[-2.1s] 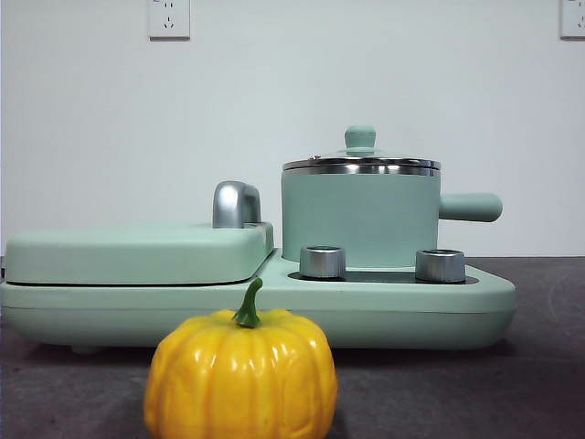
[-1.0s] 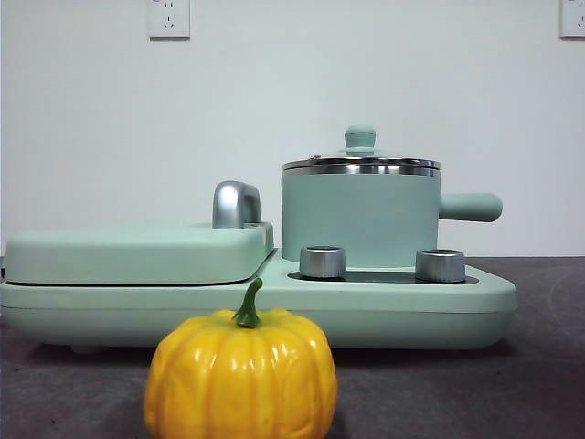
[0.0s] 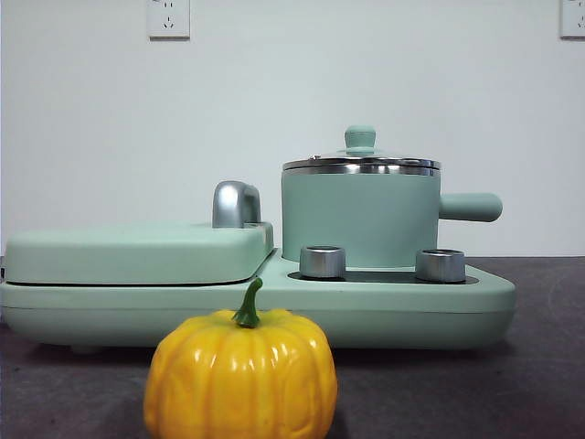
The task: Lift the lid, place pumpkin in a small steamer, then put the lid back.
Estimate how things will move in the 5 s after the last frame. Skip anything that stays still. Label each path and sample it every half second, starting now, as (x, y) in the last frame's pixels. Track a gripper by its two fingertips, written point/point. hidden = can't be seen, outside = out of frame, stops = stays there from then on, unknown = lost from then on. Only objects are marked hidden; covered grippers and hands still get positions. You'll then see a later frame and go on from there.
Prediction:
left gripper: outside outside outside (71, 3)/(67, 10) (134, 42)/(129, 50) (178, 37)/(158, 45) (241, 61)/(217, 69) (308, 68)/(281, 79) (363, 76)/(335, 86) (380, 107)/(351, 114) (384, 128)/(353, 133)
right gripper: outside outside outside (501, 21)/(505, 26) (456, 64)/(469, 68) (458, 83)/(485, 83) (468, 34)/(498, 41) (487, 4)/(518, 14) (491, 11)/(526, 25) stops

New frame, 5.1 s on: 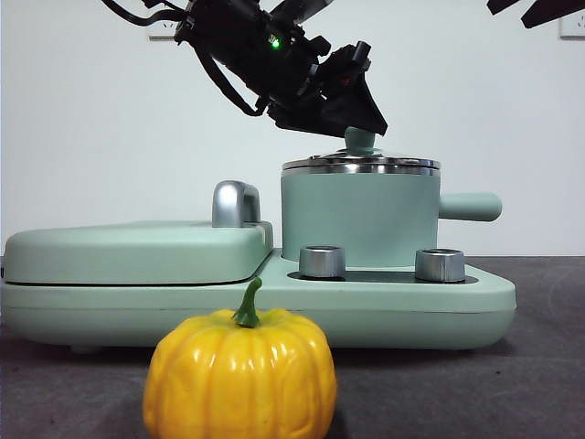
glass lid with mint knob: (361, 154) (361, 154) (361, 153) (362, 146) (353, 121) (290, 93) (216, 72) (158, 29) (87, 55) (83, 50) (83, 50)
left gripper: (384, 132)/(353, 136) (382, 135)/(355, 140) (379, 135)/(364, 139) (380, 126)/(365, 130) (371, 92)/(356, 99) (307, 62)/(290, 69) (236, 40)/(214, 46) (180, 1)/(157, 1) (99, 9)/(75, 15) stops
right gripper: (491, 11)/(526, 25) (491, 11)/(526, 25) (491, 11)/(526, 25) (491, 11)/(526, 25) (490, 11)/(525, 25) (483, 10)/(518, 27) (452, 20)/(487, 46) (386, 52)/(415, 80) (311, 152)/(338, 162) (239, 299)/(278, 274) (239, 388)/(276, 348)

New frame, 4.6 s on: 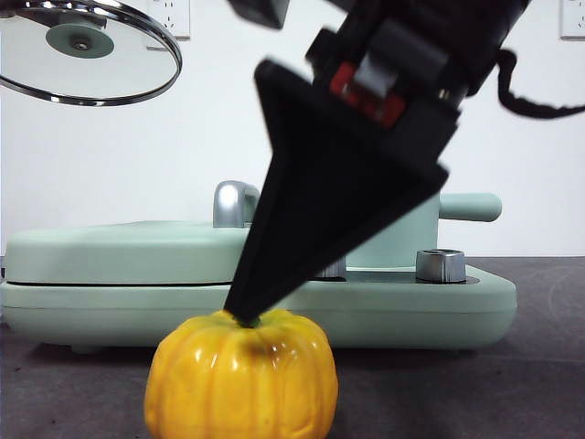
yellow toy pumpkin: (240, 375) (244, 373) (314, 297) (409, 183) (469, 54) (424, 30) (389, 83) (364, 157) (356, 194) hidden hidden
right gripper: (235, 317)/(275, 288) (241, 404)/(278, 362) (302, 289)/(363, 269) (386, 135)/(467, 146) (435, 4)/(522, 26) (392, 10)/(471, 17) (360, 66)/(429, 74) (339, 150)/(396, 148) (330, 201)/(381, 202) (322, 220)/(378, 221) (318, 147)/(379, 150)

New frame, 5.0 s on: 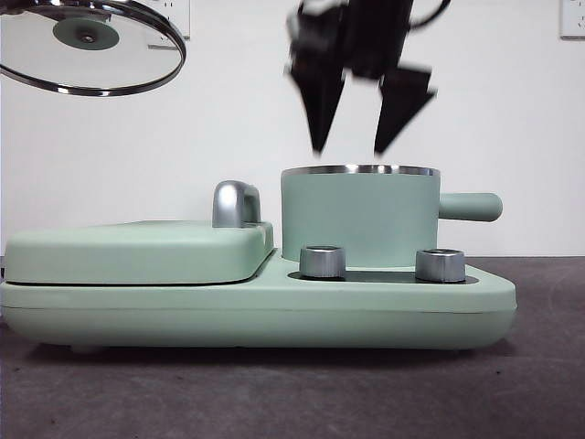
glass lid with mint knob: (88, 44) (88, 44) (100, 44) (170, 55) (243, 68) (332, 107) (352, 133) (356, 147) (359, 151) stops
left gripper: (101, 1)/(77, 6) (101, 1)/(77, 6) (113, 1)/(89, 6) (186, 13)/(163, 20) (260, 28)/(238, 36) (348, 74)/(330, 82) (368, 106)/(351, 112) (373, 123)/(356, 128) (376, 129)/(360, 134) (380, 133)/(353, 138) (346, 111)/(311, 123)
right gripper: (317, 152)/(378, 154) (350, 46)/(405, 59) (445, 41)/(505, 60) outside outside outside outside outside outside outside outside

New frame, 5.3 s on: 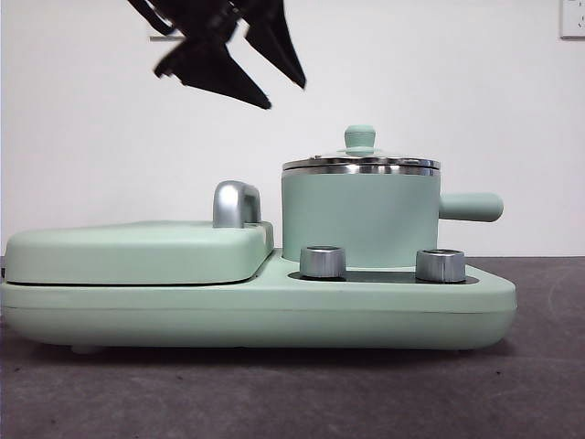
left gripper: (303, 86)/(269, 107) (225, 87)/(188, 112) (135, 79)/(93, 105) (90, 75)/(62, 94) (75, 77)/(70, 86) (66, 67)/(61, 76) outside outside outside outside outside
right gripper: outside (529, 101)/(583, 118) (459, 127)/(516, 145) (444, 124)/(481, 137) (451, 120)/(460, 125) (451, 119)/(459, 124) (451, 119)/(459, 124) (451, 119)/(459, 124) (451, 119)/(459, 124) (451, 119)/(459, 124) (532, 99)/(539, 103)

